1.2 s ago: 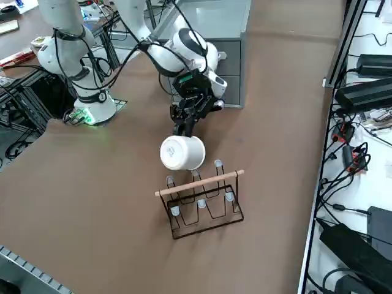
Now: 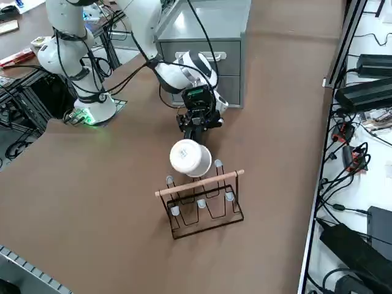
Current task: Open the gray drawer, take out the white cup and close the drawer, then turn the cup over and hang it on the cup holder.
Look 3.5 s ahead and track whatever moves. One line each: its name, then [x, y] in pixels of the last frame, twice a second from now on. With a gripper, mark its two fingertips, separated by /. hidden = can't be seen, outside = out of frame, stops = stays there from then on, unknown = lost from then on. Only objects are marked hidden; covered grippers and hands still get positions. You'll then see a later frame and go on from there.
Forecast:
white cup: [190, 158] [194, 166] [197, 174] [198, 179] [197, 180] stops
gripper: [196, 139]/[190, 140] [199, 146]/[193, 147] [207, 143]/[190, 145] [211, 134]/[183, 136] [205, 94]/[180, 97] [184, 81]/[171, 78] [169, 69]/[169, 55] [166, 45]/[175, 31]

